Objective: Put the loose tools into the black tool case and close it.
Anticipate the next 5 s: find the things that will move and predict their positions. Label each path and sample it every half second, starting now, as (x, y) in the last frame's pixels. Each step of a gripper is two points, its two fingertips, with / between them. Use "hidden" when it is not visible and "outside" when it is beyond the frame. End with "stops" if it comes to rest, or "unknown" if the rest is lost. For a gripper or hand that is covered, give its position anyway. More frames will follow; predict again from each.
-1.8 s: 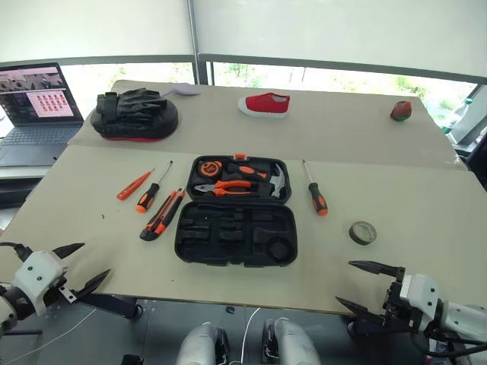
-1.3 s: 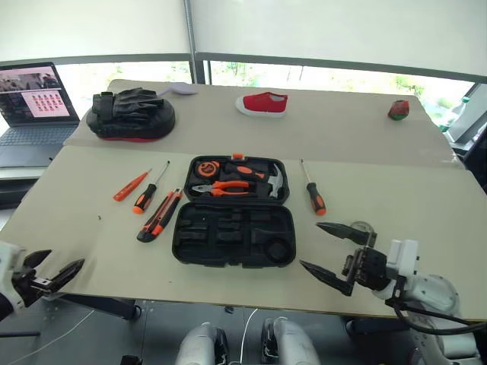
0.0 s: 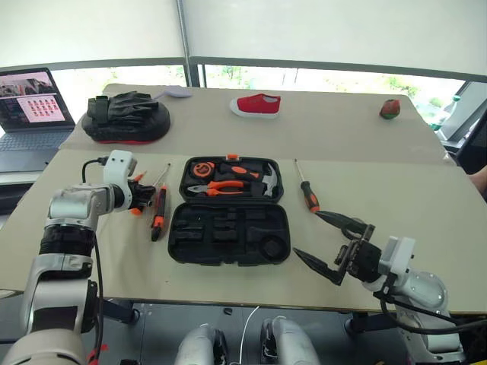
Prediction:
black and orange screwdriver: (151, 192) (146, 170) (174, 180) (211, 197) (233, 208) (233, 208) (234, 210) (235, 211) (234, 211) stops
black and orange screwdriver: (307, 191) (309, 191) (312, 191) (315, 192) (317, 192) (318, 193) (318, 194) (318, 196) (317, 195) (314, 193) (312, 189)
orange voltage tester: (127, 187) (128, 186) (130, 186) (134, 185) (135, 184) (137, 184) (139, 186) (140, 187) (139, 187) (133, 188) (132, 188)
orange and black utility knife: (160, 213) (166, 211) (169, 210) (172, 210) (174, 210) (175, 210) (176, 211) (177, 212) (176, 212) (172, 213) (171, 213)
black tape roll: (354, 229) (356, 230) (358, 231) (361, 233) (363, 233) (364, 234) (365, 235) (365, 236) (364, 235) (361, 233) (361, 233)
black tool case: (230, 212) (232, 212) (235, 211) (239, 209) (241, 208) (243, 209) (244, 210) (244, 211) (243, 211) stops
left gripper: (155, 189)/(152, 196) (146, 166)/(150, 170) (170, 176)/(172, 181) (202, 194)/(200, 201) (225, 196)/(214, 215) (235, 192)/(213, 226) (230, 203)/(218, 230) (181, 216)/(191, 240) (177, 216)/(188, 247) (201, 200)/(213, 234) (205, 197)/(218, 231)
right gripper: (314, 212)/(293, 247) (316, 208)/(295, 243) (320, 207)/(300, 243) (325, 207)/(305, 243) (325, 211)/(306, 247) (318, 218)/(301, 254) (329, 223)/(311, 256) (373, 247)/(346, 268) (362, 231)/(336, 251) (324, 193)/(307, 216) (318, 195)/(313, 202)

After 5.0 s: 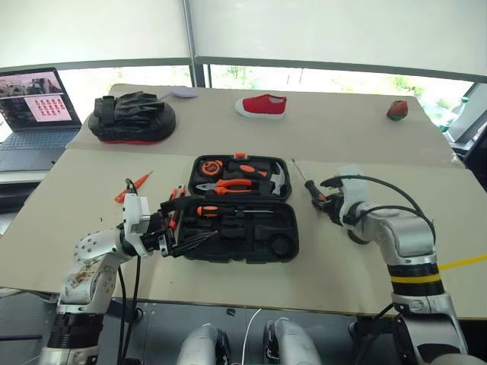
black and orange screwdriver: (312, 189) (266, 205) (240, 214) (248, 214) (254, 216) (251, 219) (249, 220) (247, 220) (245, 220) (246, 220) (249, 220)
left gripper: (205, 197)/(218, 231) (182, 215)/(196, 248) (167, 224)/(182, 257) (167, 222)/(183, 255) (169, 220)/(185, 253) (170, 220)/(186, 252) (169, 218)/(186, 250) (164, 217)/(183, 247) (155, 217)/(175, 246) (82, 243)/(112, 256) (58, 217)/(91, 219)
right gripper: (318, 195)/(313, 202) (280, 203)/(279, 213) (256, 207)/(257, 219) (262, 208)/(264, 218) (269, 210)/(271, 221) (265, 205)/(267, 225) (254, 207)/(253, 222) (244, 213)/(242, 219) (240, 213)/(239, 218) (275, 209)/(267, 231) (298, 201)/(283, 236)

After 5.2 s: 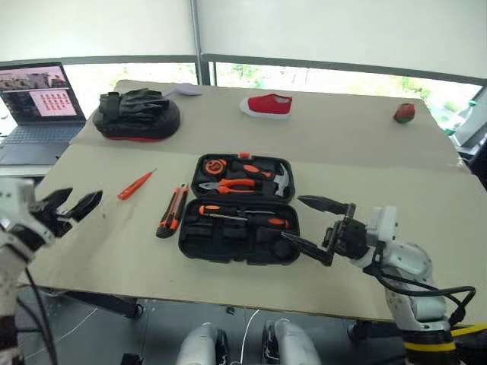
orange voltage tester: (135, 186) (128, 187) (129, 188) (205, 198) (216, 221) (215, 223) (214, 223) (218, 223) stops
left gripper: (73, 188)/(103, 191) (116, 183)/(142, 187) (128, 189)/(134, 192) (194, 192)/(196, 203) (209, 214)/(209, 223) (211, 217)/(211, 227) (212, 214)/(208, 230) (215, 219)/(216, 225) (220, 219)/(216, 230) (162, 230)/(170, 240) (62, 248)/(94, 253)
right gripper: (298, 197)/(281, 233) (291, 193)/(274, 229) (294, 192)/(276, 228) (302, 203)/(289, 241) (294, 209)/(282, 244) (293, 211)/(280, 246) (292, 210)/(279, 246) (289, 212)/(277, 248) (288, 211)/(276, 246) (296, 213)/(282, 248) (308, 218)/(294, 251)

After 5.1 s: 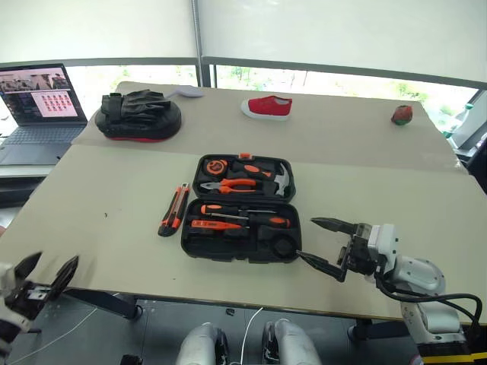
orange and black utility knife: (174, 211) (175, 211) (173, 211) (183, 208) (160, 211) (211, 218) (228, 235) (233, 241) (232, 244) (232, 248) (233, 247)
left gripper: (42, 252)/(78, 255) (75, 217)/(110, 217) (157, 218)/(182, 227) (180, 211)/(194, 209) (154, 208)/(170, 210) (204, 208)/(207, 230) (220, 230)/(222, 244) (227, 235)/(228, 249) (230, 228)/(228, 249) (244, 212)/(236, 242) (247, 231)/(243, 239)
right gripper: (310, 219)/(296, 252) (299, 210)/(288, 246) (291, 209)/(279, 246) (289, 207)/(277, 243) (289, 205)/(276, 242) (301, 210)/(291, 246) (304, 211)/(292, 246) (303, 211)/(292, 246) (302, 212)/(290, 247) (301, 215)/(289, 250) (301, 217)/(289, 251)

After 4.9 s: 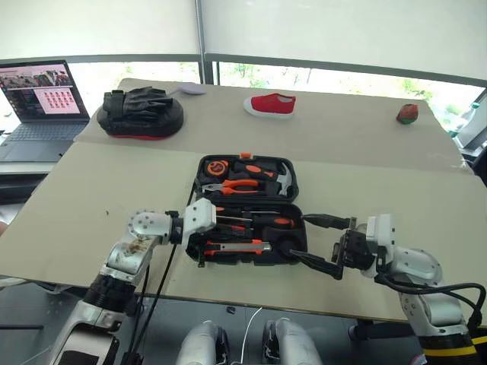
black tape roll: (365, 234) (365, 235) (366, 236) (367, 237) (369, 237) (370, 237) (355, 238) (330, 243) (304, 248) (296, 250) (292, 250)
left gripper: (247, 230)/(243, 238) (245, 234)/(242, 241) (243, 241)/(241, 246) (220, 218)/(219, 244) (218, 220)/(218, 255) (216, 223)/(217, 265) (214, 224)/(216, 267) (211, 224)/(214, 267) (208, 224)/(213, 267) (203, 218)/(207, 250) (197, 210)/(200, 226)
right gripper: (301, 217)/(289, 250) (300, 220)/(287, 252) (307, 221)/(293, 252) (342, 226)/(326, 251) (353, 231)/(341, 249) (363, 236)/(356, 247) (351, 238)/(347, 247) (325, 241)/(322, 253) (299, 244)/(298, 260) (295, 236)/(295, 253) (297, 221)/(298, 232)

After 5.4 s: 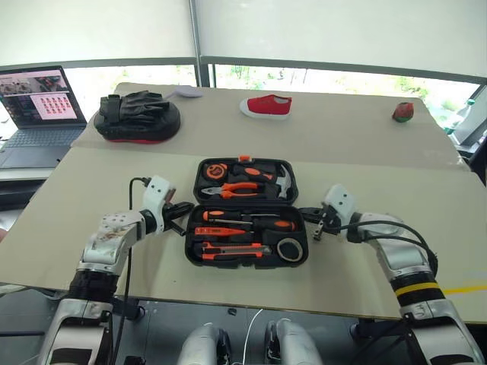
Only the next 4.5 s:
black and orange screwdriver: (235, 215) (230, 228) (232, 227) (229, 228) (228, 226) (226, 225) (225, 220) (219, 231) hidden hidden
black and orange screwdriver: (256, 224) (251, 239) (253, 240) (251, 240) (249, 237) (247, 235) (246, 228) (240, 241) hidden hidden
orange voltage tester: (221, 232) (213, 246) (215, 244) (212, 245) (210, 243) (209, 241) (208, 235) (202, 248) hidden hidden
orange and black utility knife: (232, 251) (224, 267) (224, 266) (222, 268) (221, 265) (219, 262) (219, 254) (212, 270) hidden hidden
black tape roll: (290, 250) (284, 269) (285, 271) (282, 271) (280, 268) (278, 264) (278, 254) (273, 270) hidden hidden
black tool case: (247, 215) (240, 229) (241, 229) (238, 230) (237, 227) (235, 224) (234, 215) (227, 239) (230, 251) (233, 255)
left gripper: (192, 204)/(194, 207) (185, 215)/(188, 218) (130, 205)/(153, 212) (174, 193)/(176, 196) (180, 193)/(181, 196) (186, 192)/(187, 196) (184, 190)/(186, 194) (166, 212)/(171, 216) (145, 202)/(158, 211) (167, 202)/(176, 208)
right gripper: (298, 210)/(301, 215) (297, 225)/(298, 230) (334, 211)/(323, 222) (304, 204)/(303, 207) (297, 201)/(296, 204) (290, 198)/(289, 202) (287, 192)/(287, 196) (291, 214)/(289, 219) (310, 235)/(308, 242) (301, 277)/(299, 282)

